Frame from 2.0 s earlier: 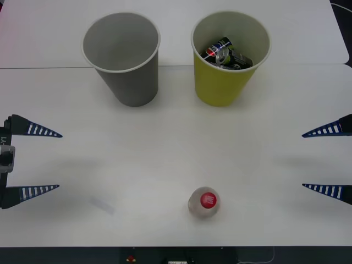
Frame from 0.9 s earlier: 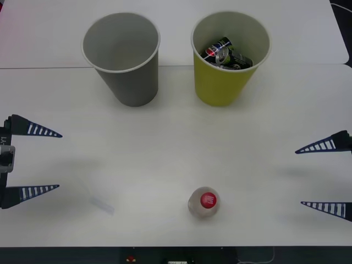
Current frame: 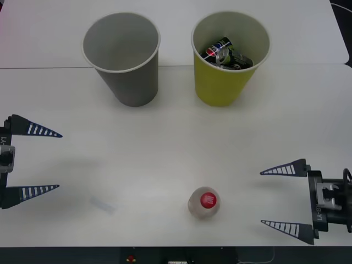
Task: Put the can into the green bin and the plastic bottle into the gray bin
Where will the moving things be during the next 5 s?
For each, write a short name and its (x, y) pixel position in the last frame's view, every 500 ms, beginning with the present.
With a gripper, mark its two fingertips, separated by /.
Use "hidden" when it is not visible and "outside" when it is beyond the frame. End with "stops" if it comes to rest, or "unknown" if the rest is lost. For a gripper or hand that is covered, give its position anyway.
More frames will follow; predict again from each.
plastic bottle with red cap: (204, 202) (204, 202) (204, 202) (204, 202) (204, 202) (204, 197) (208, 183) (215, 160) (220, 136) (210, 100) (199, 65)
robot's right gripper: (264, 220)/(262, 176) (239, 225)/(241, 182) (214, 225)/(218, 184) (194, 225)/(199, 184) (189, 216)/(192, 192) (190, 204)/(191, 194) (197, 192)/(198, 182) (206, 170)/(208, 161) (206, 145)/(210, 137) (208, 120)/(213, 113) (191, 75)/(197, 68)

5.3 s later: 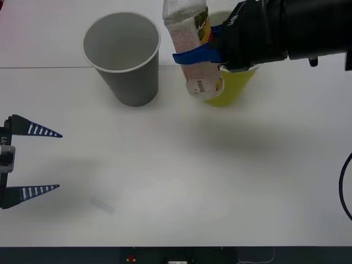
plastic bottle with red cap: (193, 41) (161, 20) (133, 12) (118, 30) (119, 54) (122, 64) stops
robot's right gripper: (174, 47)/(180, 40) (141, 17)/(148, 12) (112, 3)/outside (103, 14)/(113, 7) (91, 20)/outside (120, 12)/outside (175, 48)/(193, 16) (221, 102)/(232, 62) (251, 141)/(256, 96) (274, 171)/(276, 123) (281, 188)/(282, 139)

